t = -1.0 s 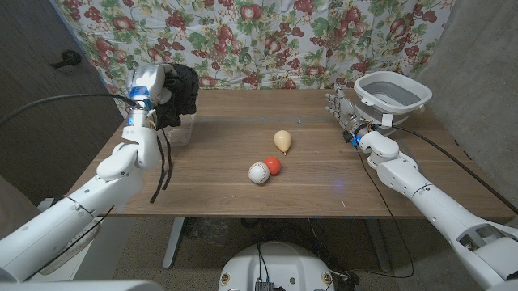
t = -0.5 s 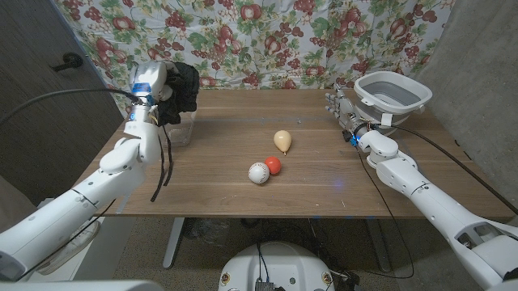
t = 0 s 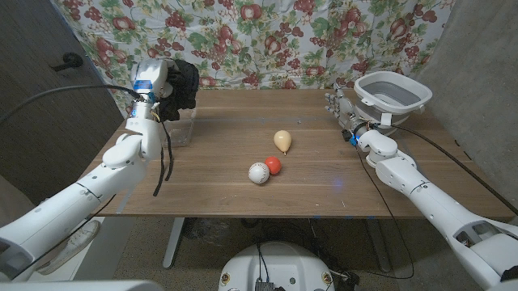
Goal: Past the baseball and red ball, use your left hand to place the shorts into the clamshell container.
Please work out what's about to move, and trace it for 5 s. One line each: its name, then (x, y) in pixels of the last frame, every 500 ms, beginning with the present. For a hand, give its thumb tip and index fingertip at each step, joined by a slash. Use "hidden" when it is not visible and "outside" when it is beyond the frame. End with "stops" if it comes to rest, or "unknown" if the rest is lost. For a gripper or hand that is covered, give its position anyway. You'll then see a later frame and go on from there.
black shorts: (173, 91) (171, 91) (168, 92) (164, 94) (161, 96) (161, 98) (161, 103) (162, 108) (163, 112) (164, 115) (166, 118)
left hand: (172, 87)/(178, 70) (170, 86)/(175, 69) (168, 87)/(173, 71) (165, 88)/(170, 73) (164, 91)/(168, 75) (169, 94)/(173, 78) (172, 99)/(176, 82) (174, 105)/(179, 88) (177, 109)/(181, 93) (179, 113)/(183, 96) (181, 115)/(186, 99)

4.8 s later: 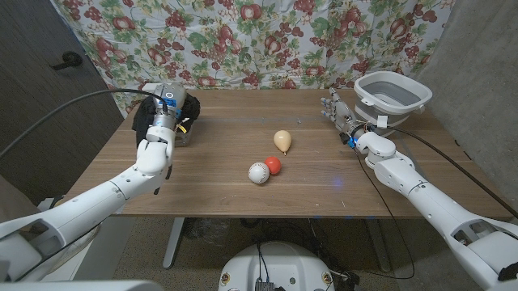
black shorts: (165, 117) (166, 120) (168, 122) (169, 127) (169, 130) (169, 133) (170, 134) (174, 134) (177, 134) stops
left hand: (180, 114)/(185, 98) (182, 116)/(187, 101) (184, 118)/(188, 104) (187, 121)/(190, 109) (189, 124)/(192, 113) (192, 125)/(194, 115) (195, 125)/(194, 114) (196, 124)/(195, 110) (198, 122)/(195, 107) (199, 117)/(194, 101) (198, 109)/(191, 92)

